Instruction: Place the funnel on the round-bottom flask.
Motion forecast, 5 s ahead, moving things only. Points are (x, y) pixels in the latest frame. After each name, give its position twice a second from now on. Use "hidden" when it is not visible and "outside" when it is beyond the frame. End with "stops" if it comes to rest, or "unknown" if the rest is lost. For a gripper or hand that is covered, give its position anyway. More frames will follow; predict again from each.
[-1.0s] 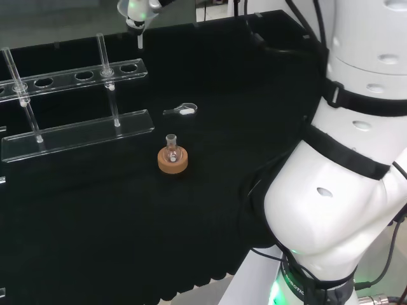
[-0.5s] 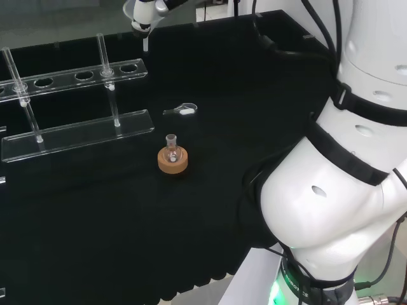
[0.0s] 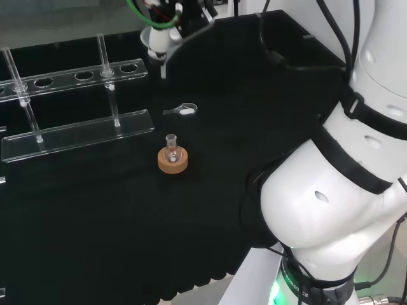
translucent plastic funnel: (161, 47) (164, 67) (168, 87) (169, 100) (167, 107) (168, 109) (169, 110) (171, 112) (172, 114) (173, 116) (172, 120)
robot's hand: (165, 42) (174, 71) (173, 87) (173, 97) (171, 103) (172, 105) (172, 106) (174, 107) (177, 110) (177, 112) (176, 115)

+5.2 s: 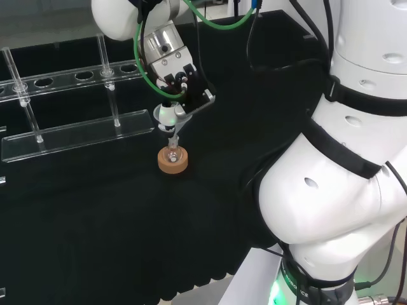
robot's hand: (176, 118) (174, 120) (174, 121) (173, 123) (165, 124) (172, 124) (172, 123) (173, 123) (165, 121) (161, 117) (158, 110)

